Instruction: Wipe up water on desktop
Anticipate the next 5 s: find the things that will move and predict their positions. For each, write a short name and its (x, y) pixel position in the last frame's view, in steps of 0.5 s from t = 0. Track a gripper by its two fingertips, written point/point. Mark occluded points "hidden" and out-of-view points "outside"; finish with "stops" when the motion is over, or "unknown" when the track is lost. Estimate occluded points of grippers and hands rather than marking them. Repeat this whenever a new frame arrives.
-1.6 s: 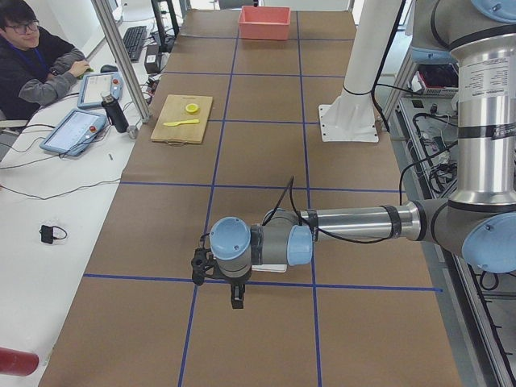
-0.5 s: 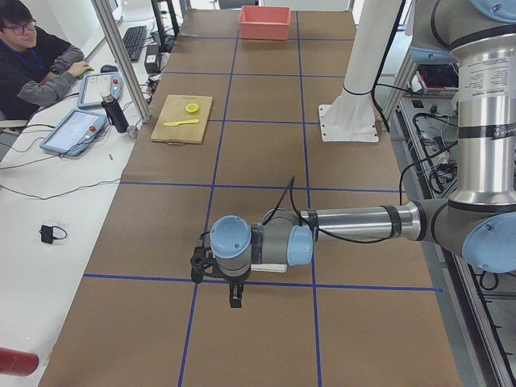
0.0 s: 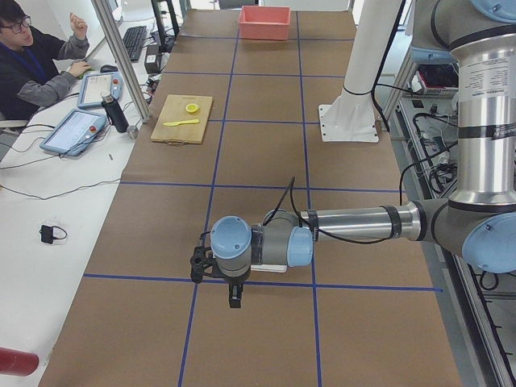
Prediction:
robot's left gripper: (237, 300)/(239, 269) (227, 292)/(230, 261) (202, 275)/(210, 246) (183, 271)/(196, 243) (193, 260)/(198, 233) (205, 254)/(207, 229) (210, 250)/(212, 231) (215, 245)/(216, 235) (216, 242)/(216, 238) (217, 240)/(217, 239) (217, 229)/(217, 228)

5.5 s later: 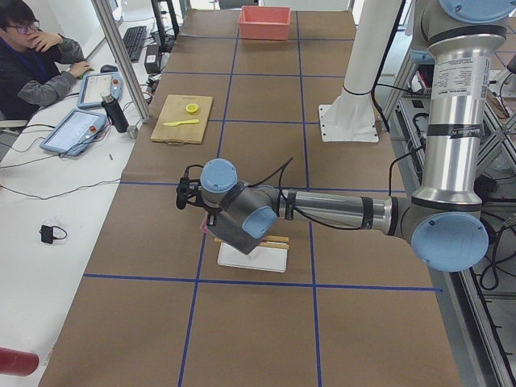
dark gray cloth: (232, 231) (221, 203) (209, 176) (211, 156) (215, 137) (217, 124) (217, 118) (219, 107) (221, 96) (227, 89) (233, 82)
robot's left gripper: (212, 214)/(212, 213) (201, 185)/(202, 185) (196, 153)/(196, 153) (203, 130)/(203, 129) (208, 114)/(207, 114) (209, 101)/(209, 101) (209, 93)/(209, 93) (212, 84)/(211, 83) (213, 72)/(213, 71) (218, 63)/(217, 63) (227, 57)/(226, 56)
robot's right gripper: (256, 8)/(255, 1) (255, 9)/(254, 2) (255, 8)/(253, 2) (253, 6)/outside (251, 6)/(247, 1) (247, 18)/(242, 14) (241, 39)/(237, 34) (240, 63)/(236, 58) (248, 79)/(243, 72) (254, 88)/(248, 81) (254, 89)/(249, 82)

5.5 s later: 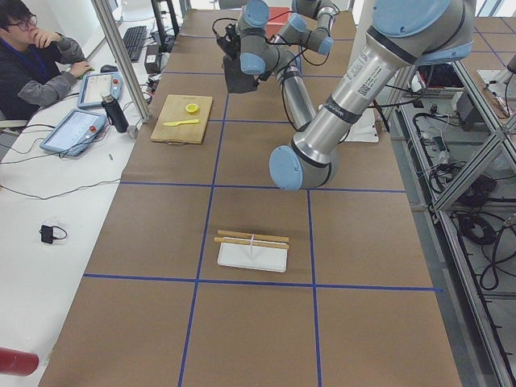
dark gray cloth: (239, 75) (243, 73) (249, 73) (252, 75) (252, 76) (252, 76) (255, 87) (256, 94) (255, 90) (253, 81) (251, 76)
robot's left gripper: (234, 49)/(234, 49) (242, 44)/(242, 44) (249, 43)/(249, 42) (249, 43)/(249, 42) (249, 43)/(249, 42) (249, 44)/(248, 43) (244, 50)/(242, 47) (233, 69)/(222, 49) (221, 90)/(211, 68) (208, 122)/(206, 98) (194, 160)/(201, 137)
robot's right gripper: (255, 89)/(249, 82) (255, 89)/(249, 82) (254, 89)/(249, 82) (252, 89)/(249, 84) (250, 87)/(250, 87) (250, 87)/(250, 87) (250, 86)/(250, 86) (250, 87)/(250, 86) (251, 83)/(251, 82) (249, 76)/(248, 75) (243, 70)/(243, 70)

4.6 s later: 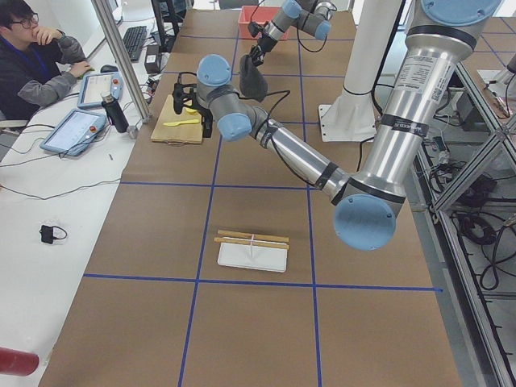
dark gray cloth: (252, 78) (251, 75) (250, 71) (252, 72) (253, 74) (248, 77) (244, 81) (242, 85) (243, 89) stops
robot's left gripper: (205, 133)/(205, 109) (189, 173)/(198, 151) (185, 234)/(200, 210) (217, 295)/(229, 265) (234, 302)/(238, 271) stops
robot's right gripper: (247, 74)/(247, 74) (242, 69)/(242, 69) (245, 65)/(245, 64) (248, 64)/(248, 63) (251, 65)/(251, 65) (245, 69)/(245, 69) (238, 67)/(238, 67) (240, 82)/(240, 81) (247, 104)/(246, 104) (249, 107)/(249, 107) (242, 80)/(242, 80)

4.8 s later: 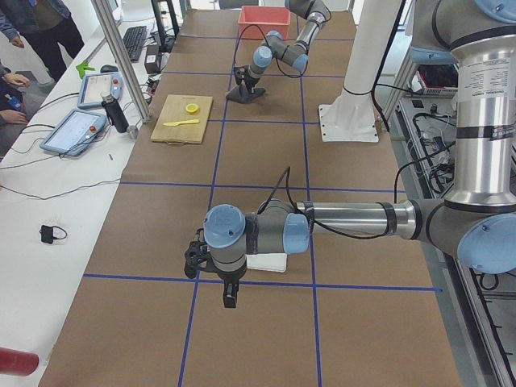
dark gray cloth: (245, 94) (244, 85) (243, 78) (246, 98) (243, 95) (240, 92) (237, 74) (233, 41) (241, 23) (254, 13) (268, 3)
robot's right gripper: (246, 94)/(246, 94) (239, 68)/(239, 68) (239, 77)/(239, 76) (247, 98)/(247, 97) (247, 106)/(247, 105) (244, 93)/(244, 93) (232, 62)/(232, 61) (231, 31)/(231, 30) (241, 8)/(241, 8) outside outside

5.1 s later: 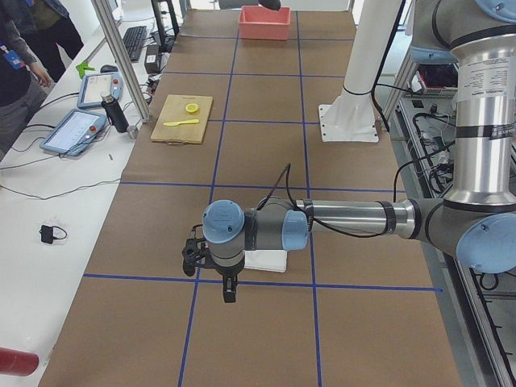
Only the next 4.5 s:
dark gray cloth: (269, 2) (267, 10) (265, 19) stops
robot's right gripper: outside outside outside (265, 2)/outside (264, 8)/(263, 1) stops

